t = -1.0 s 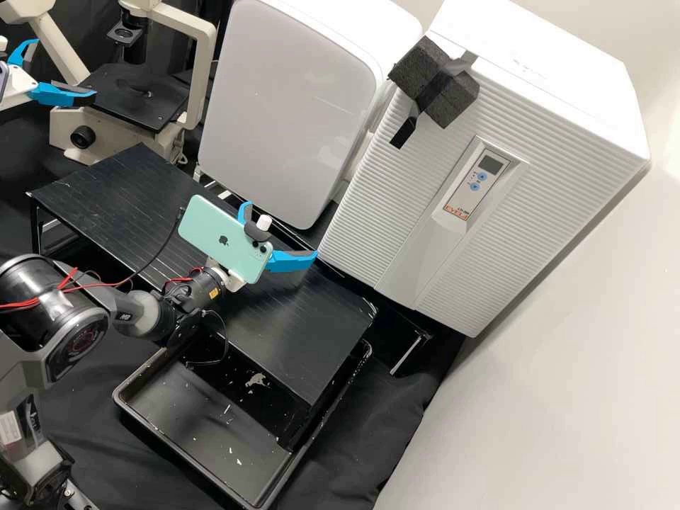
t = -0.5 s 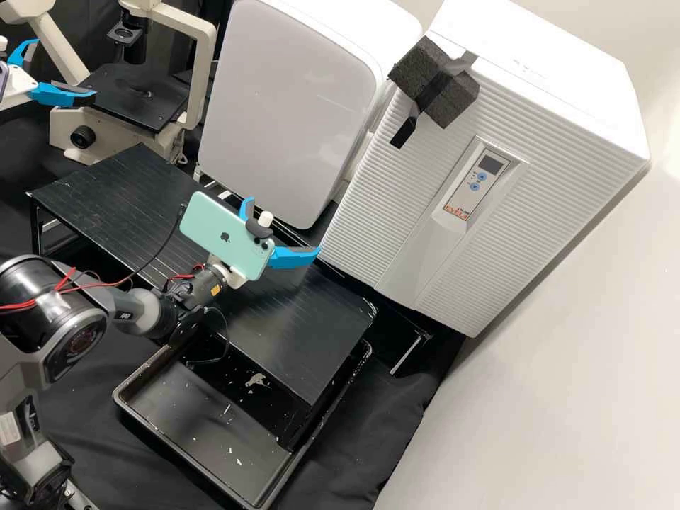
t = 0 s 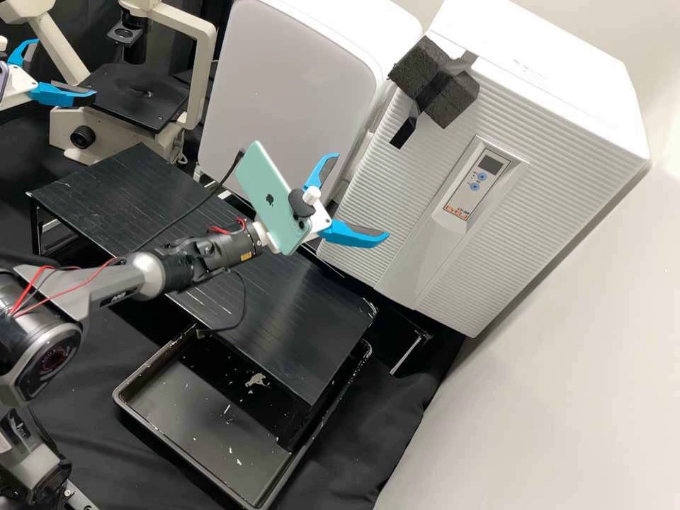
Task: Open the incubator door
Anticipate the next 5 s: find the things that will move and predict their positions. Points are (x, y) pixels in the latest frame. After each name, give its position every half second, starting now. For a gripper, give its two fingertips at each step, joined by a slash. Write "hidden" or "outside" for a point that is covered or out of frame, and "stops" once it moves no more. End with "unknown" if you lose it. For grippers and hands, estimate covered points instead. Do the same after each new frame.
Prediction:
white ribbed incubator door: (466, 199) (466, 199) (466, 199) (466, 199) (466, 199) (466, 199) (466, 199) (466, 199) (465, 205) (465, 224) (469, 234)
right gripper: (338, 155)/(389, 235) (347, 154)/(395, 236) (357, 153)/(401, 237) (364, 152)/(405, 236) (364, 153)/(400, 224) (364, 155)/(396, 213) (363, 156)/(389, 201) (362, 158)/(383, 190) (357, 172)/(375, 197) (353, 208)/(364, 234) (330, 196)/(346, 226)

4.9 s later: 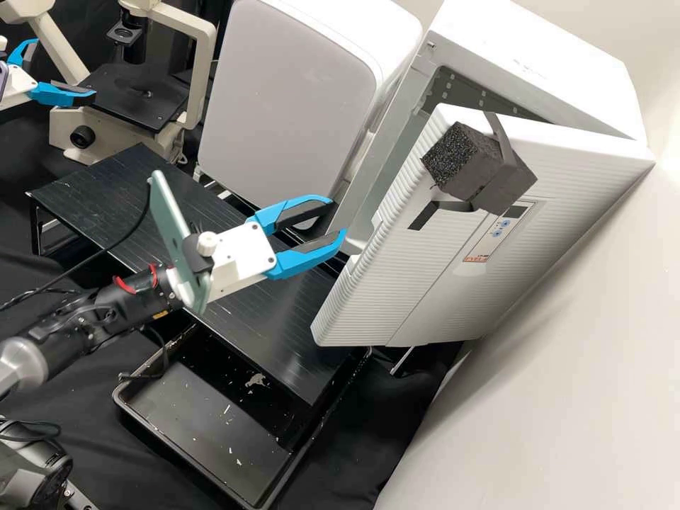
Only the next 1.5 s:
white ribbed incubator door: (469, 234) (471, 237) (484, 256) (496, 275)
right gripper: (334, 201)/(346, 229) (314, 176)/(342, 210) (332, 206)/(360, 262) (349, 235)/(378, 314)

